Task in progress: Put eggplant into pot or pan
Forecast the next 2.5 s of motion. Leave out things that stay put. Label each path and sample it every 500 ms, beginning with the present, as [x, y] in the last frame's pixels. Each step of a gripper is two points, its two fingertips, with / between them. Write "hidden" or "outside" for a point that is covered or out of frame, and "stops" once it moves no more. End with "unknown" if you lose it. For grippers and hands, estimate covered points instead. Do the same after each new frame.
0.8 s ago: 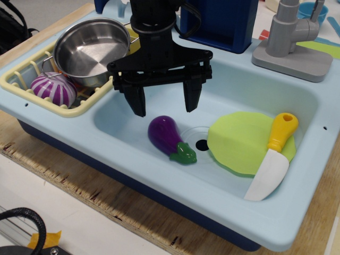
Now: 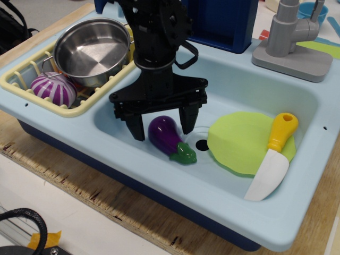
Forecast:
purple toy eggplant: [170, 140] [168, 118] [166, 96] [164, 75] [133, 51] [95, 28]
black robot gripper: [140, 140]/[188, 133] [140, 118]/[186, 111] [141, 96]/[185, 89] [141, 73]/[184, 67] [111, 52]/[153, 43] [74, 30]/[114, 19]

